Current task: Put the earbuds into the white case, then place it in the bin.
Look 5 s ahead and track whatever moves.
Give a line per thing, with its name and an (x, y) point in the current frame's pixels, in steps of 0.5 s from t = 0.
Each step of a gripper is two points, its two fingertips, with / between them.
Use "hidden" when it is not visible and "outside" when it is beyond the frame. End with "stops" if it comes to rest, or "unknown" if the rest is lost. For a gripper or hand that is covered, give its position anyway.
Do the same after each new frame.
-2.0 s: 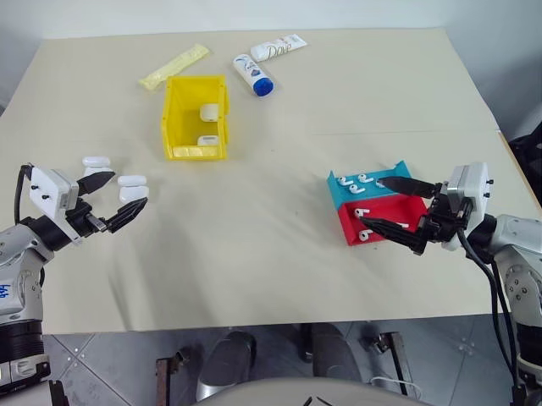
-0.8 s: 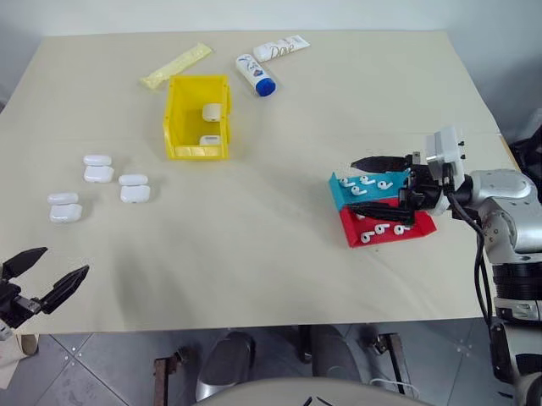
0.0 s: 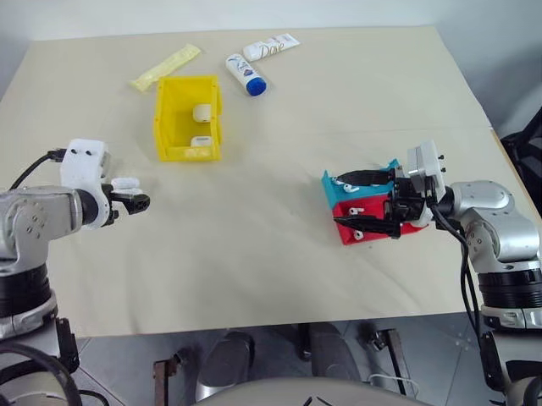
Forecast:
white earbud charging case: (127, 190) (131, 189) (133, 189) (131, 190) (160, 193) (209, 198) (258, 202) (286, 206) (297, 218) (302, 223) (303, 225)
left gripper: (135, 189)/(150, 201) (142, 188)/(158, 199) (145, 184)/(158, 195) (143, 185)/(155, 196) (168, 187)/(181, 203) (214, 188)/(225, 212) (259, 189)/(270, 221) (286, 193)/(295, 228) (297, 205)/(307, 240) (302, 209)/(312, 245) (303, 211)/(314, 247)
right gripper: (335, 178)/(333, 219) (337, 179)/(334, 220) (339, 180)/(335, 220) (340, 179)/(335, 220) (358, 190)/(349, 228) (390, 208)/(373, 242) (421, 226)/(396, 256) (454, 245)/(424, 272) (406, 217)/(395, 240) (404, 217)/(401, 233) (399, 220)/(398, 234)

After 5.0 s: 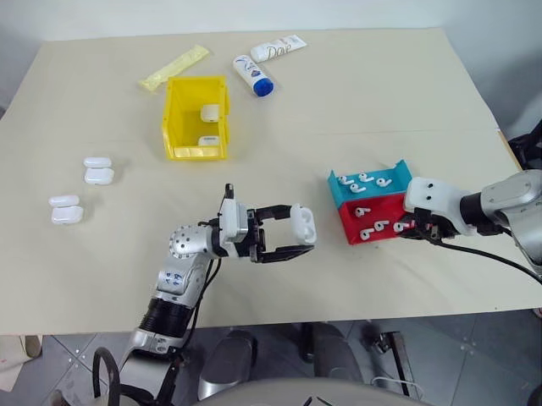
white earbud charging case: (303, 225) (302, 225) (305, 218) (313, 210) (320, 202) (319, 196) (314, 195) (304, 191) (282, 187) (281, 190) (284, 194)
white earbud: (401, 227) (400, 227) (374, 211) (342, 192) (328, 185) (326, 185) (320, 186) (308, 183) (285, 180) (284, 182) (286, 186)
left gripper: (303, 211)/(314, 247) (302, 211)/(312, 246) (307, 205)/(316, 241) (315, 197)/(323, 234) (322, 191)/(330, 228) (321, 187)/(330, 222) (316, 184)/(325, 220) (305, 179)/(313, 215) (282, 176)/(292, 209) (281, 178)/(293, 212) (283, 182)/(296, 216)
right gripper: (399, 220)/(398, 234) (396, 217)/(396, 232) (370, 202)/(368, 215) (339, 182)/(333, 196) (325, 177)/(320, 190) (325, 178)/(320, 192) (330, 174)/(319, 200) (385, 173)/(361, 211) (417, 185)/(394, 217) (400, 168)/(384, 197) (386, 160)/(376, 182)

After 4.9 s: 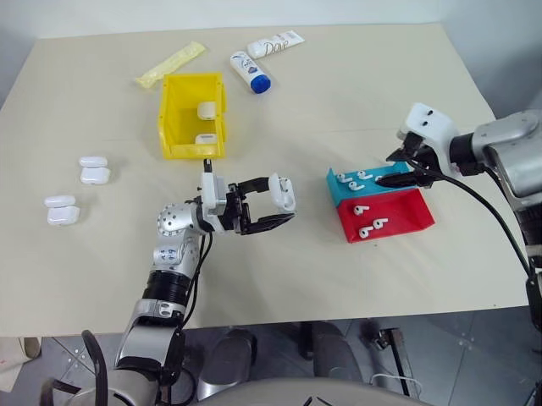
white earbud charging case: (283, 194) (287, 196) (290, 198) (288, 201) (288, 202) (301, 195) (312, 185) (311, 183) (309, 184) (307, 188) (309, 189)
white earbud: (285, 185) (289, 188) (291, 189) (290, 192) (290, 194) (305, 188) (317, 177) (317, 174) (315, 175) (313, 180) (315, 182)
white earbud: (382, 179) (379, 178) (377, 178) (376, 178) (375, 170) (349, 174) (326, 179) (317, 184) (315, 187) (312, 190) (316, 193)
left gripper: (282, 181)/(296, 215) (286, 184)/(300, 218) (289, 185)/(303, 219) (287, 189)/(301, 222) (287, 189)/(301, 222) (301, 185)/(314, 218) (313, 175)/(323, 209) (313, 173)/(323, 206) (310, 175)/(321, 207) (309, 178)/(319, 210) (310, 180)/(320, 211)
right gripper: (386, 159)/(376, 182) (385, 164)/(379, 180) (379, 168)/(372, 186) (376, 173)/(371, 184) (374, 166)/(370, 175) (349, 169)/(343, 180) (329, 174)/(319, 183) (320, 181)/(310, 188) (318, 184)/(308, 191) (316, 188)/(306, 195) (320, 191)/(310, 198)

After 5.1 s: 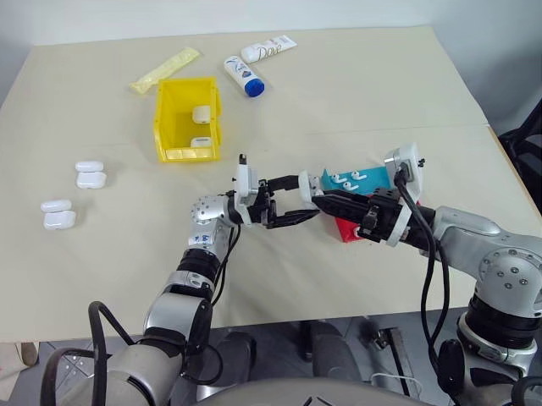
white earbud charging case: (310, 189) (311, 188) (313, 186) (310, 181) (307, 176) (304, 173) (302, 170) stops
white earbud: (315, 182) (316, 180) (318, 178) (315, 172) (312, 167) (309, 165) (308, 162) stops
white earbud: (318, 194) (319, 192) (320, 191) (317, 186) (313, 181) (310, 179) (308, 176) stops
left gripper: (311, 180)/(320, 211) (312, 177)/(322, 210) (314, 175)/(324, 209) (311, 170)/(322, 204) (307, 167)/(319, 200) (304, 165)/(317, 197) (302, 163)/(316, 194) stops
right gripper: (321, 191)/(312, 199) (327, 187)/(315, 198) (333, 182)/(319, 197) (337, 176)/(320, 193) (341, 164)/(321, 184) (338, 159)/(317, 180) (335, 154)/(314, 177) (333, 151)/(311, 174) (334, 155)/(310, 179) (335, 155)/(312, 179) (328, 137)/(302, 163)

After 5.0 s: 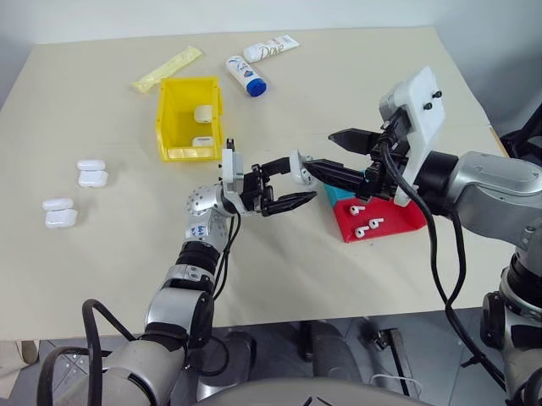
right gripper: (328, 137)/(302, 163) (324, 140)/(300, 166) (324, 143)/(301, 169) (325, 143)/(300, 169) (326, 145)/(301, 170) (322, 141)/(298, 167) (322, 143)/(299, 171) (323, 144)/(300, 172) (326, 143)/(303, 172) (342, 144)/(317, 173) (328, 140)/(303, 169)

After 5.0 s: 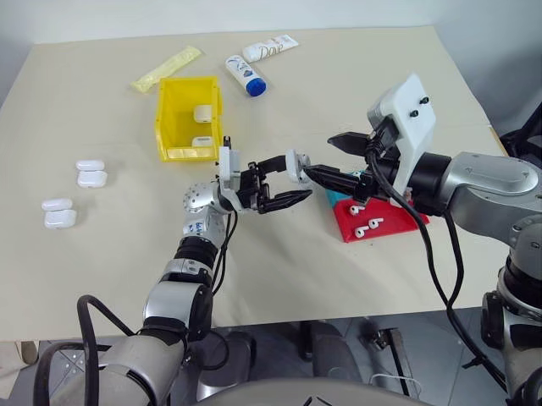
white earbud charging case: (298, 167) (298, 167) (299, 168) (300, 168) (301, 169) (301, 171) (301, 180) (302, 181) (299, 180) (275, 171) (212, 88)
white earbud: (304, 160) (304, 160) (305, 159) (306, 160) (307, 161) (307, 163) (306, 173) (308, 175) hidden hidden hidden
white earbud: (304, 173) (305, 172) (307, 171) (307, 172) (307, 173) (307, 176) (306, 186) (308, 186) hidden hidden hidden
left gripper: (298, 160)/(313, 191) (298, 160)/(313, 191) (299, 160)/(313, 191) (300, 161)/(314, 192) (301, 161)/(315, 193) (300, 162)/(313, 194) (303, 171)/(306, 203) (305, 171)/(306, 201) (302, 165)/(302, 199) (278, 157)/(279, 191) (203, 83)/(227, 101)
right gripper: (328, 140)/(303, 169) (324, 148)/(301, 176) (326, 152)/(302, 179) (324, 148)/(300, 176) (322, 145)/(298, 174) (345, 130)/(318, 157) (380, 158)/(367, 172) (296, 135)/(291, 140) (299, 162)/(296, 167) (344, 160)/(340, 168) (377, 161)/(352, 199)

